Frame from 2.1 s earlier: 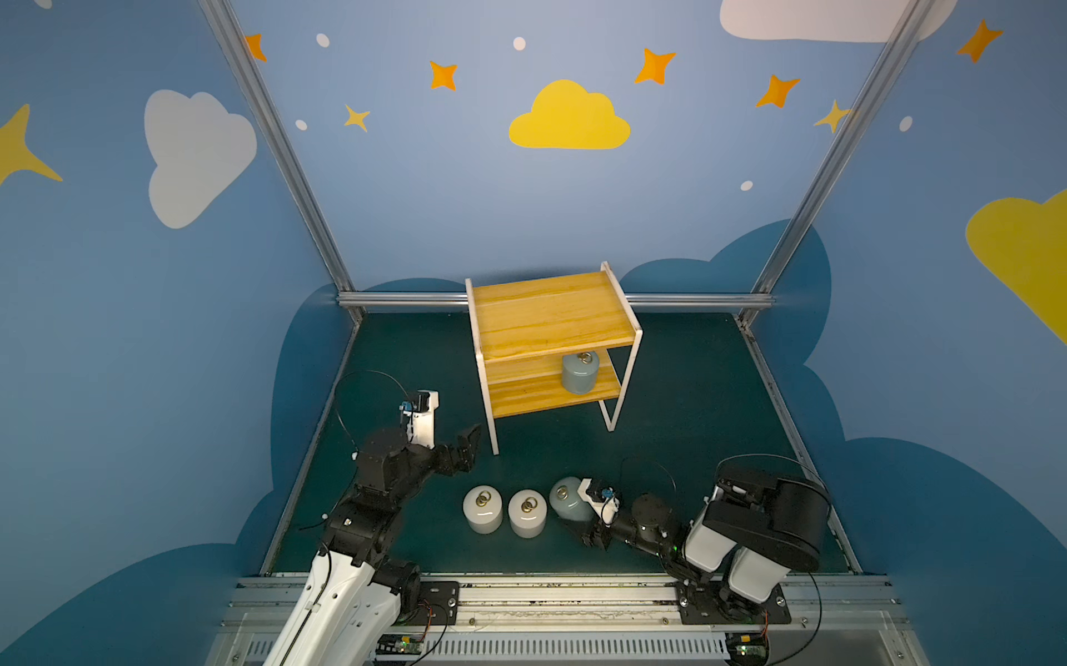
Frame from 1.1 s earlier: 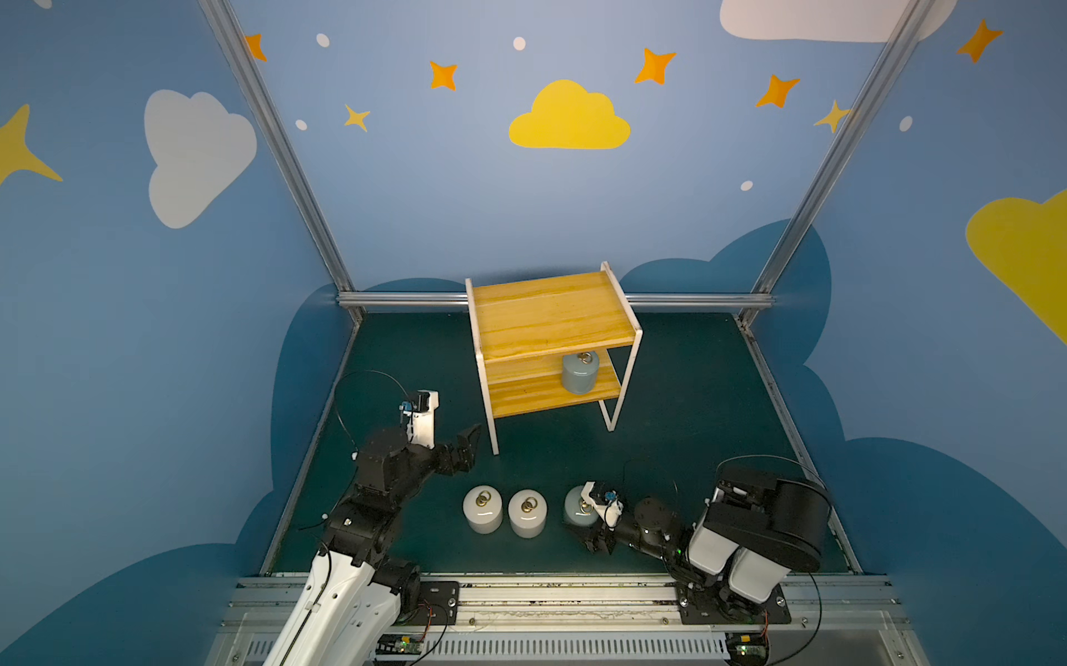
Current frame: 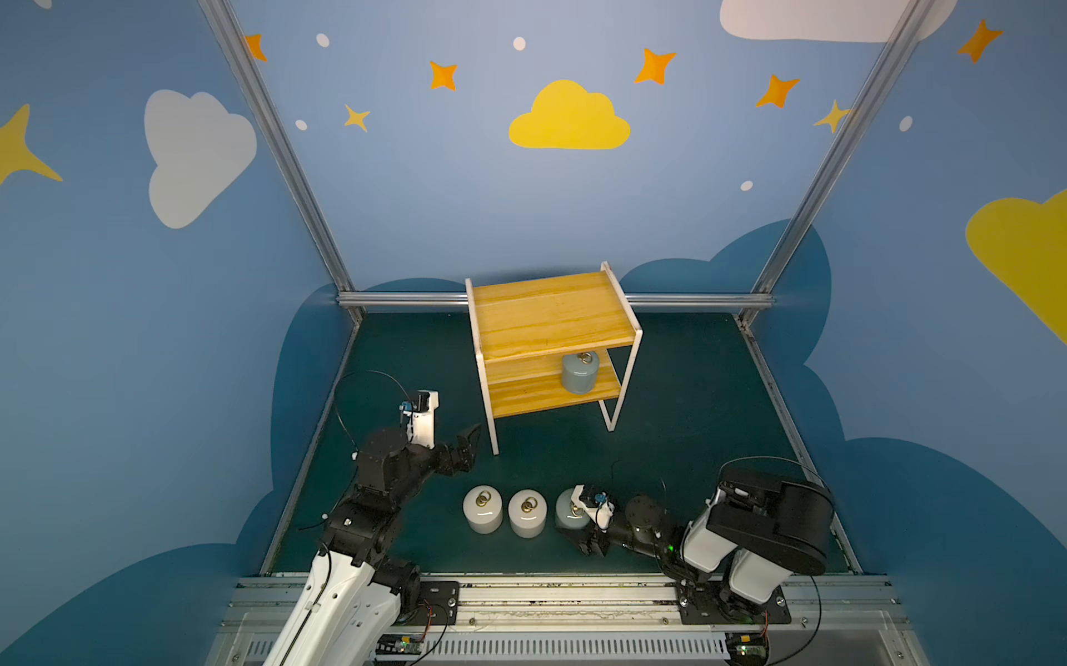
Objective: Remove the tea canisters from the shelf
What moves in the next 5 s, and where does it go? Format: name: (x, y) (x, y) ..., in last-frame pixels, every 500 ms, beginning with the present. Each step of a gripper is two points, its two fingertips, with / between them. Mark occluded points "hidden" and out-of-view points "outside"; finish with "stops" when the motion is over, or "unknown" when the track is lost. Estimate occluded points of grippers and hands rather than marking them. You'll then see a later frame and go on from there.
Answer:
left gripper: (480, 425)/(473, 443) (480, 425)/(474, 443) (485, 427)/(477, 446) (507, 435)/(497, 453) (553, 446)/(545, 461) (553, 418)/(569, 441) (552, 390)/(592, 421) (552, 376)/(600, 402) (552, 366)/(602, 384) (558, 361)/(607, 381) (562, 360)/(609, 380)
right gripper: (557, 529)/(585, 500) (557, 529)/(586, 500) (563, 525)/(592, 502) (584, 511)/(600, 509) (600, 498)/(615, 500) (607, 491)/(621, 495) (613, 483)/(627, 491) stops

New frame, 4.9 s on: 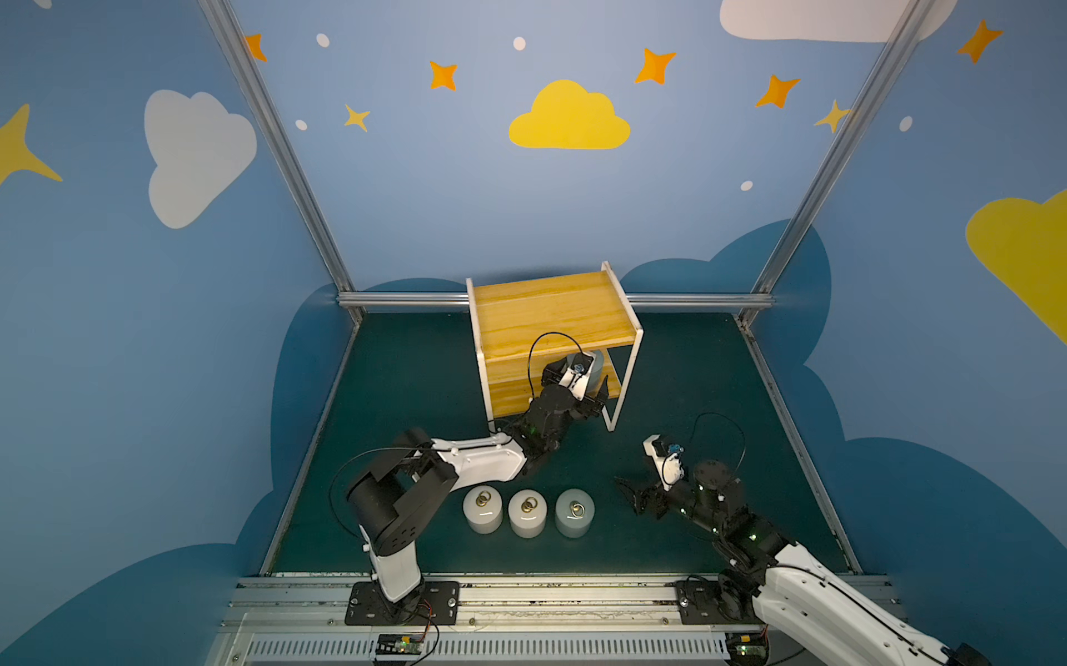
blue-grey tea canister: (589, 370) (590, 371) (592, 371) (595, 371) (597, 371) (597, 371) (590, 386) (610, 416) (634, 447) (643, 475) (637, 493)
left gripper: (562, 360)/(609, 380) (565, 361)/(610, 381) (563, 360)/(612, 381) (568, 356)/(615, 381) (572, 356)/(617, 381) (574, 358)/(615, 381) (563, 375)/(610, 398) (584, 403)/(627, 433) (606, 437)/(654, 467) (613, 471)/(665, 494) (607, 495)/(662, 508)
right gripper: (617, 480)/(630, 490) (617, 480)/(630, 490) (617, 480)/(630, 490) (617, 480)/(630, 490) (617, 480)/(630, 490) (619, 480)/(632, 490) (625, 476)/(637, 486) (645, 453)/(654, 471) (661, 441)/(667, 461) (668, 441)/(674, 461) (670, 441)/(675, 461)

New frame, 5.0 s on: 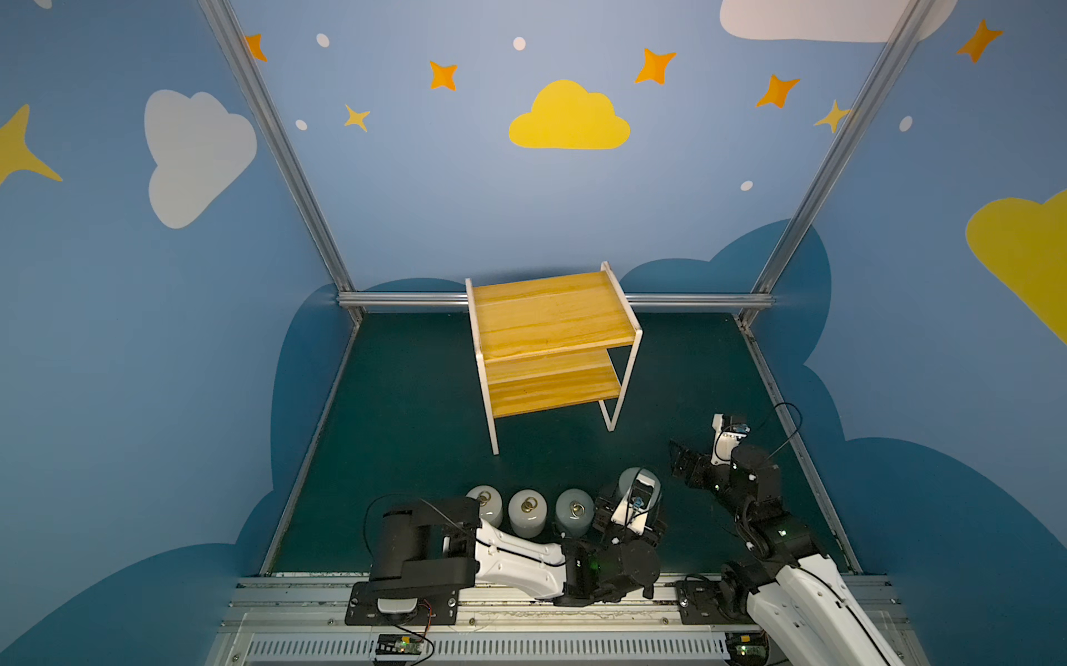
blue-grey tea canister: (637, 493) (632, 503) (632, 506) (629, 510) stops
left gripper: (607, 495)/(662, 508) (602, 504)/(657, 516) (602, 509)/(657, 519) (599, 512)/(654, 521) (598, 513)/(654, 521) (598, 514)/(658, 523) (596, 513)/(660, 525) (595, 506)/(660, 520) (603, 501)/(667, 523) (606, 503)/(673, 532) (607, 496)/(676, 525)

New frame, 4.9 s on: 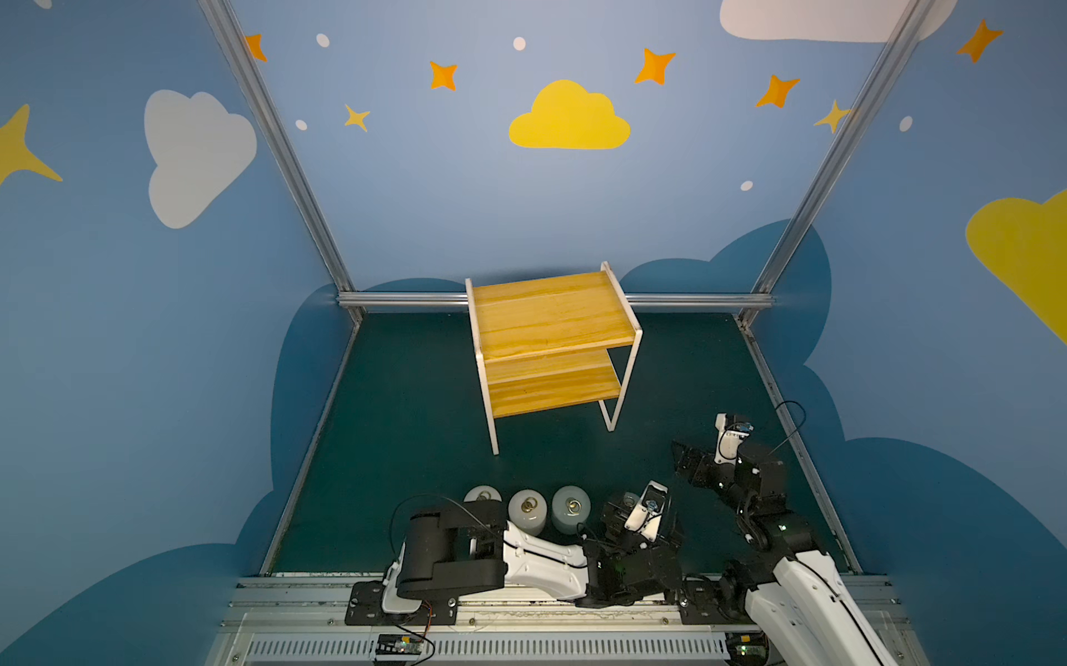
left gripper: (609, 501)/(679, 528) (595, 466)/(662, 504) (553, 434)/(618, 471) (526, 424)/(594, 443) (515, 421)/(582, 437) (510, 421)/(579, 434) (496, 421)/(567, 432) (451, 411)/(497, 409) (433, 421)/(448, 422) (443, 412)/(450, 424) (448, 408)/(452, 425)
right gripper: (673, 443)/(677, 463) (671, 457)/(676, 475) (665, 478)/(671, 495) (664, 494)/(666, 514) (658, 500)/(661, 520) (650, 499)/(651, 520) (650, 490)/(648, 514) (668, 438)/(662, 463) (678, 402)/(674, 426) stops

